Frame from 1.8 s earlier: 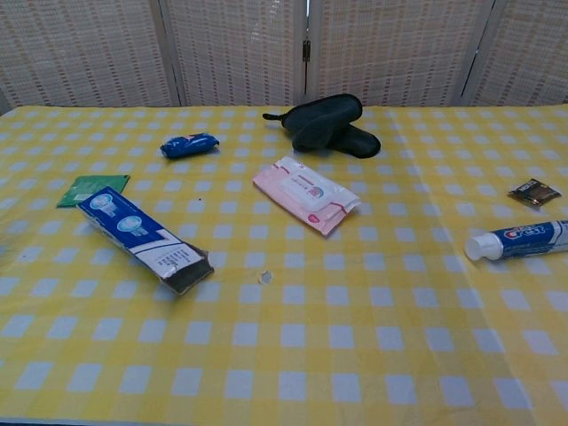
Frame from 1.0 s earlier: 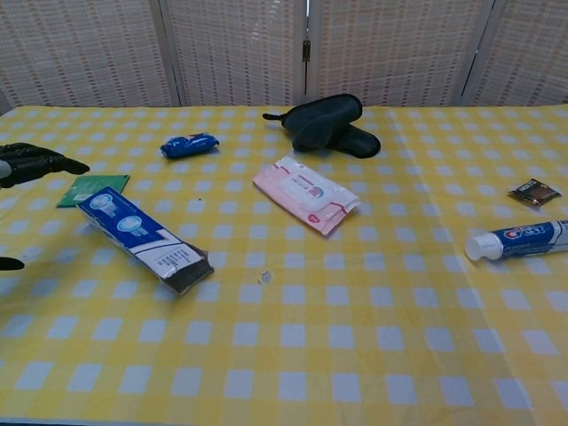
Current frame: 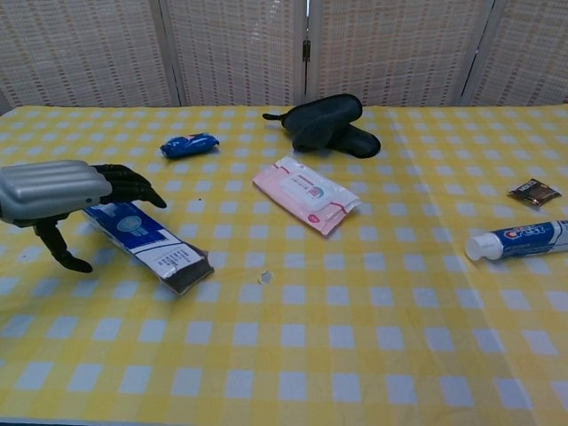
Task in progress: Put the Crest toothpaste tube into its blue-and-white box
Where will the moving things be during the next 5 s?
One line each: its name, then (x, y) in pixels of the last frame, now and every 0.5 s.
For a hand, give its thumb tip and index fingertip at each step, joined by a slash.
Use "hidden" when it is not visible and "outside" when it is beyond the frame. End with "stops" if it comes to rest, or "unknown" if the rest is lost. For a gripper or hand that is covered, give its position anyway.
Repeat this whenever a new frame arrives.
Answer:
blue-and-white toothpaste box: (144, 240) (144, 240) (134, 246) (124, 248) (113, 239) (102, 218) (97, 203) (94, 202) (86, 198) (82, 194) (86, 184)
Crest toothpaste tube: (527, 240) (527, 240) (527, 240) (527, 240) (527, 240) (527, 240) (527, 240) (527, 240) (527, 240) (521, 226) (503, 176)
left robot hand: (92, 270)/(166, 206) (96, 269)/(164, 216) (100, 270)/(158, 226) (102, 267)/(146, 228) (97, 261)/(131, 218) (89, 250)/(119, 195) (86, 240)/(114, 178) (83, 239)/(112, 177) (75, 236)/(103, 174) (72, 232)/(98, 169) (78, 223)/(99, 159)
right robot hand: outside outside outside outside outside outside outside (559, 227)/(513, 189) (519, 251)/(484, 223) (504, 238)/(487, 215) (488, 181)/(482, 145)

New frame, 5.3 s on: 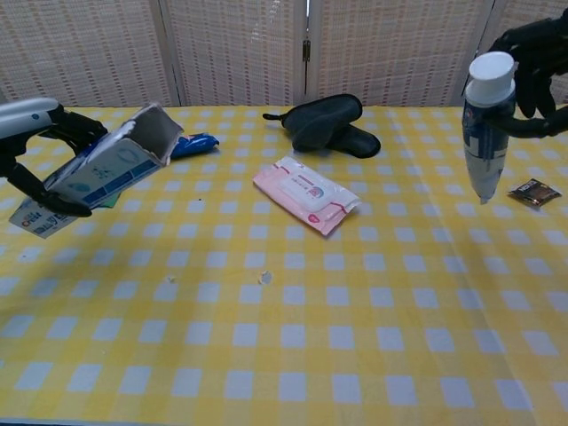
blue-and-white toothpaste box: (99, 172) (146, 176) (180, 152) (206, 145) (238, 141) (258, 153) (258, 166) (266, 170) (271, 168) (268, 163) (261, 155)
Crest toothpaste tube: (487, 124) (422, 7) (383, 0) (347, 0) (342, 0) (345, 0) (353, 6) (343, 17) (324, 20) (316, 18) (315, 20)
left robot hand: (91, 213)/(108, 145) (137, 225)/(147, 149) (171, 211)/(169, 122) (198, 209)/(192, 118) (232, 208)/(220, 114) (256, 217)/(242, 122) (256, 226)/(247, 131) (263, 231)/(254, 134) (266, 233)/(255, 131) (264, 231)/(245, 128) (257, 225)/(234, 121)

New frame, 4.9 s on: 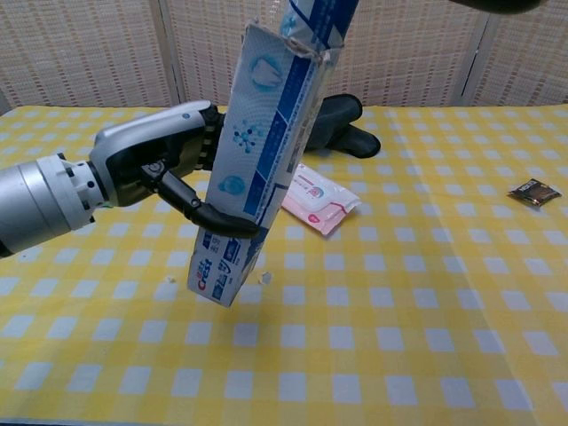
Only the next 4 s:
blue-and-white toothpaste box: (264, 162) (250, 131) (226, 149) (172, 183) (145, 229) (168, 264) (182, 267) stops
Crest toothpaste tube: (315, 20) hidden hidden (156, 194) (145, 222) hidden hidden hidden hidden
left robot hand: (258, 231)/(238, 127) (251, 201)/(220, 99) (228, 211)/(201, 106) (167, 232)/(173, 150) (135, 265)/(161, 203) (153, 290)/(182, 231) (149, 279)/(201, 184) (123, 248)/(172, 146) outside

